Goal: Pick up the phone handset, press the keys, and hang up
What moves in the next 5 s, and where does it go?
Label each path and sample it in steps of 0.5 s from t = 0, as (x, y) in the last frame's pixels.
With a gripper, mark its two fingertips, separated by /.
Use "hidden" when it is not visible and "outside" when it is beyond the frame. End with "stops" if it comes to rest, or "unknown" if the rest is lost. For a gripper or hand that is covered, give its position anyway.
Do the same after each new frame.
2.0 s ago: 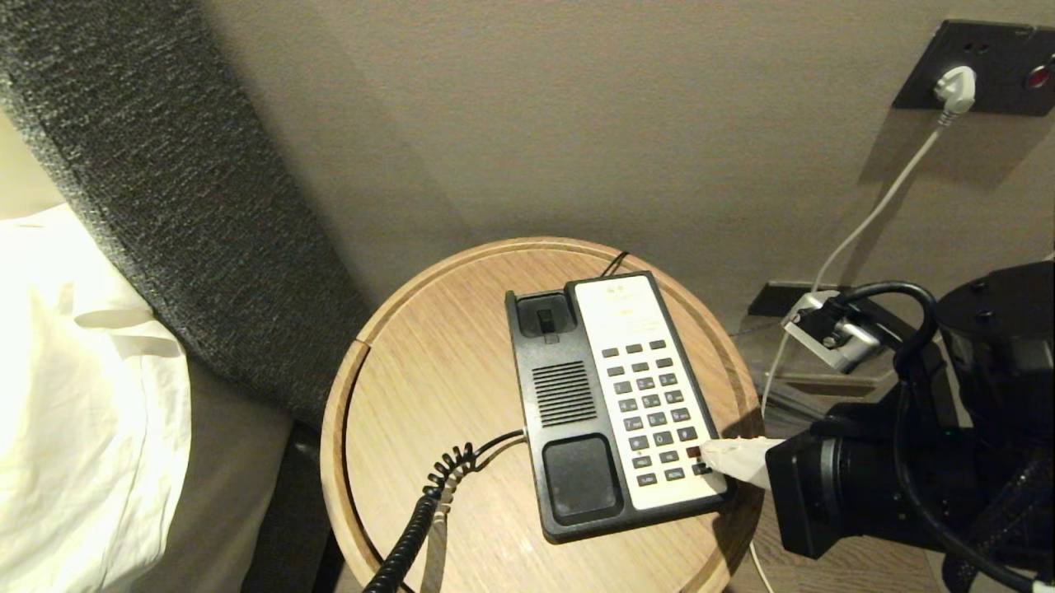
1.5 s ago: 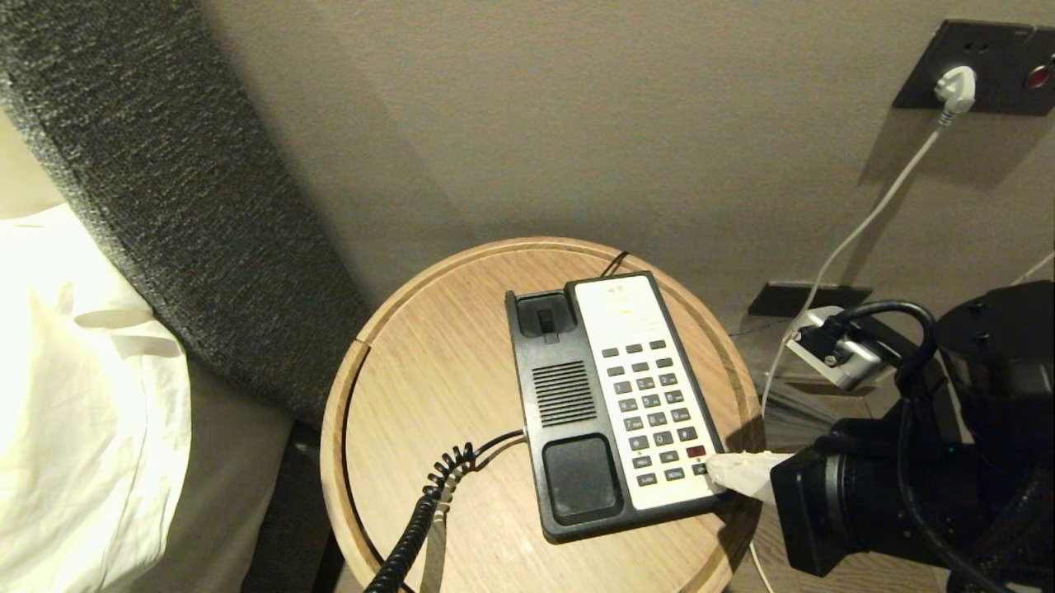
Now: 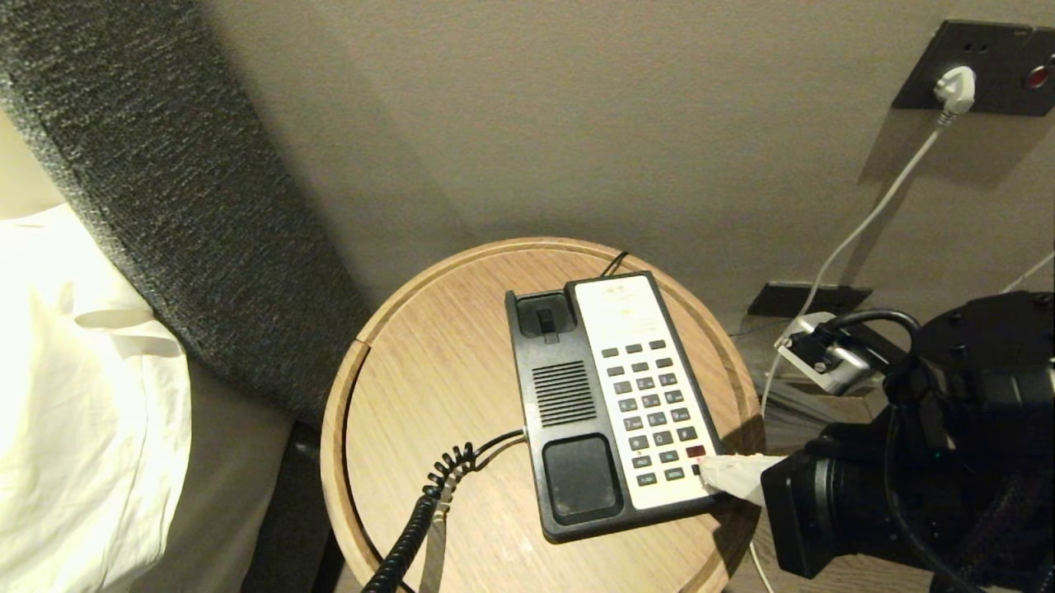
black phone handset: hidden hidden (0, 329) (113, 348) (300, 378) (488, 409) (553, 409) (571, 412) (568, 393) (575, 377) (569, 382)
robot's left gripper: outside outside outside (212, 160)/(126, 76) (470, 281)/(452, 229) (581, 300)/(583, 270) (603, 328)/(608, 306) (621, 346)/(626, 327) (612, 332)/(617, 314) (613, 321)/(617, 305) (607, 324)/(610, 306)
robot's right gripper: (704, 468)/(706, 467) (708, 449)/(710, 448) (719, 441)/(721, 440) (743, 425)/(745, 424) (764, 391)/(766, 391) (776, 372)/(778, 372) (785, 354)/(787, 354) (799, 345)/(801, 345) (814, 338)/(816, 339) (824, 336)/(826, 336) (828, 334)/(830, 334)

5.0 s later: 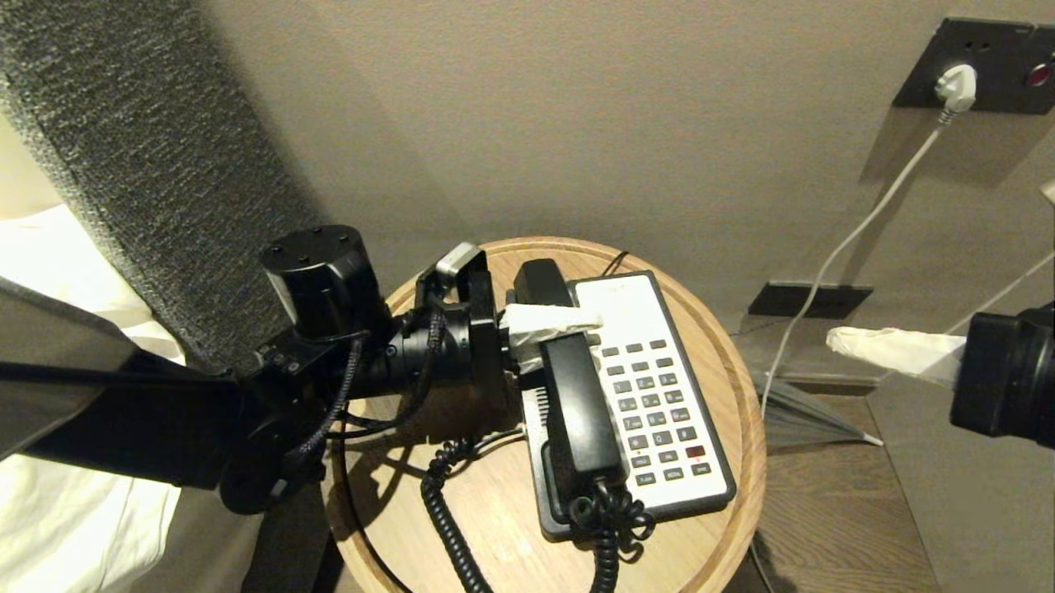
robot's left gripper: (607, 324)/(610, 306) (601, 321)/(604, 304) (604, 323)/(607, 306) (605, 327)/(608, 311) (607, 320)/(610, 303) (606, 331)/(609, 315) (602, 329)/(605, 313) (602, 327)/(605, 312) (601, 327)/(604, 312) (598, 338)/(605, 297) (594, 348)/(602, 291)

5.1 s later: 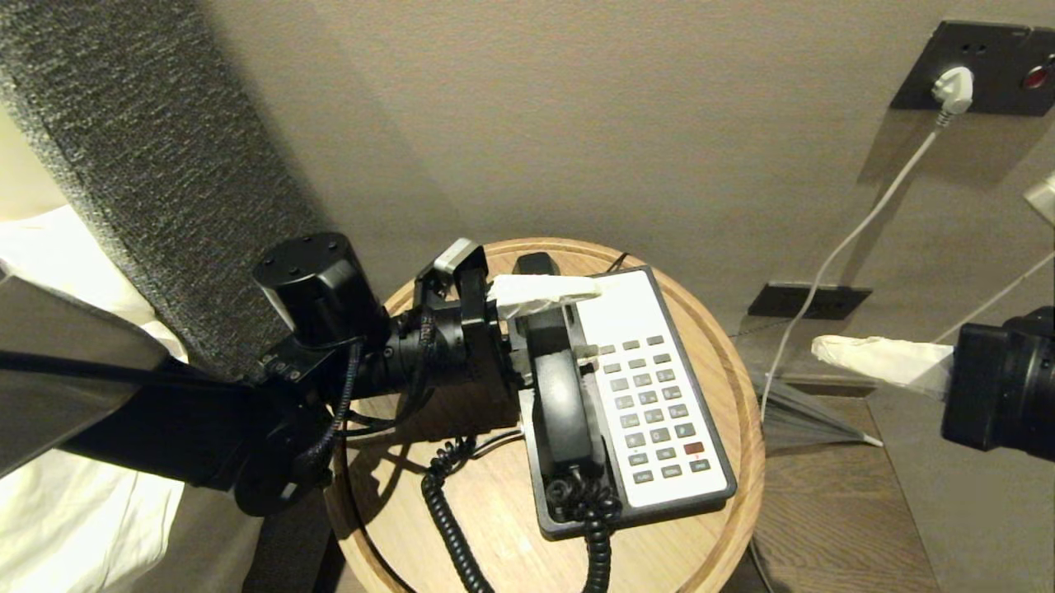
robot's left gripper: (594, 348)/(602, 290) (593, 346)/(602, 280) (593, 348)/(605, 276) (600, 354)/(614, 276) (596, 361)/(613, 278) (586, 368)/(607, 285) (564, 365)/(584, 285) (528, 346)/(544, 265) (507, 328)/(516, 288) (496, 302)/(496, 298) (495, 301)/(495, 298)
robot's right gripper: (814, 342)/(815, 342) (813, 343)/(814, 343) (811, 345)/(813, 345) (811, 346)/(813, 346) (812, 344)/(814, 344) (815, 341)/(817, 341) (815, 344)/(817, 344) (805, 355)/(807, 355) (760, 357)/(762, 357) (719, 387)/(721, 387) (717, 442)/(719, 442)

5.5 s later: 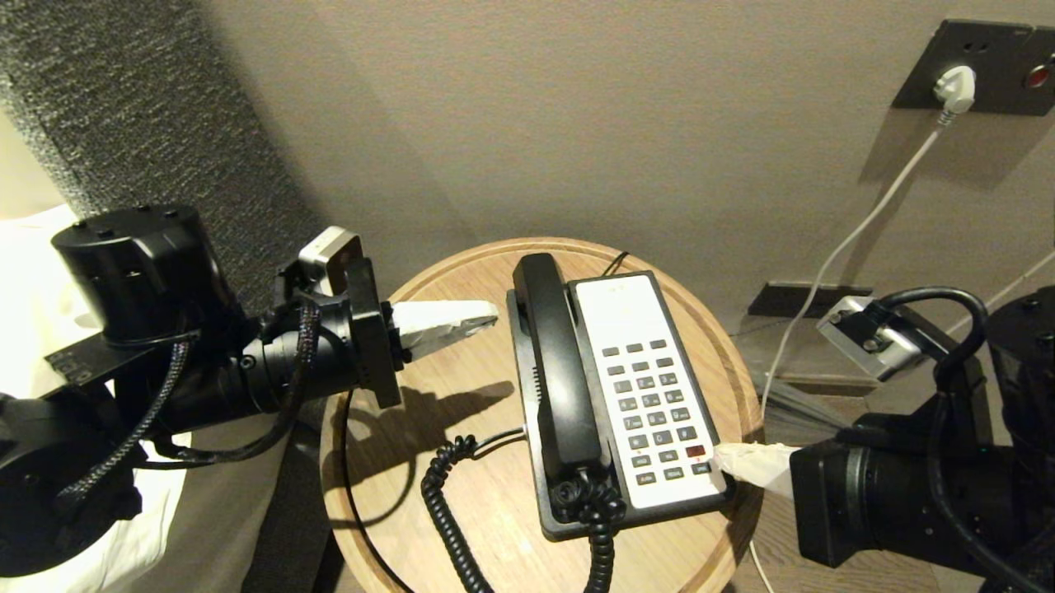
robot's left gripper: (496, 300)/(497, 296) (495, 299)/(496, 296) (494, 298)/(495, 295) (490, 296)/(490, 293) (487, 293)/(488, 290) (479, 294)/(480, 291) (469, 298)/(469, 294) (454, 293)/(454, 289) (444, 292)/(445, 288) (436, 292)/(436, 288) (341, 326)/(341, 323)
robot's right gripper: (715, 452)/(717, 451) (709, 456)/(711, 455) (703, 461)/(705, 460) (699, 462)/(701, 461) (697, 465)/(699, 464) (700, 461)/(702, 460) (710, 455)/(712, 454) (713, 456)/(715, 456) (716, 451)/(717, 450) (722, 447)/(724, 446) (738, 425)/(740, 425)

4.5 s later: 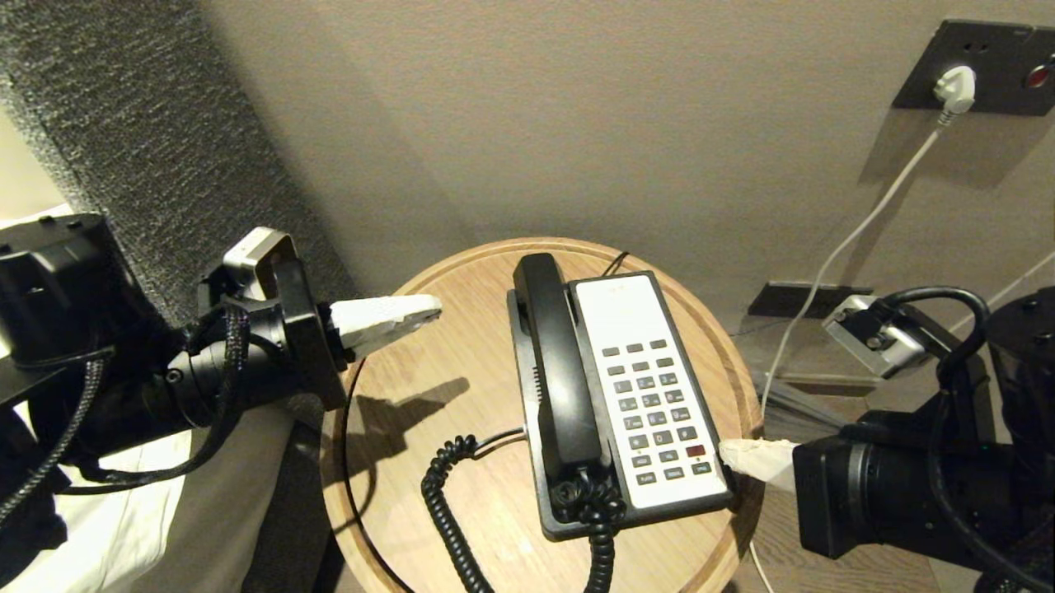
robot's left gripper: (438, 292)/(438, 289) (350, 321)/(350, 319) (236, 472)/(235, 471) outside outside outside outside stops
robot's right gripper: (722, 447)/(724, 446) (737, 426)/(739, 426) (771, 389)/(773, 389) (803, 362)/(805, 362) (824, 366)/(826, 367) (850, 356)/(852, 356) (983, 408)/(985, 409) outside outside outside outside

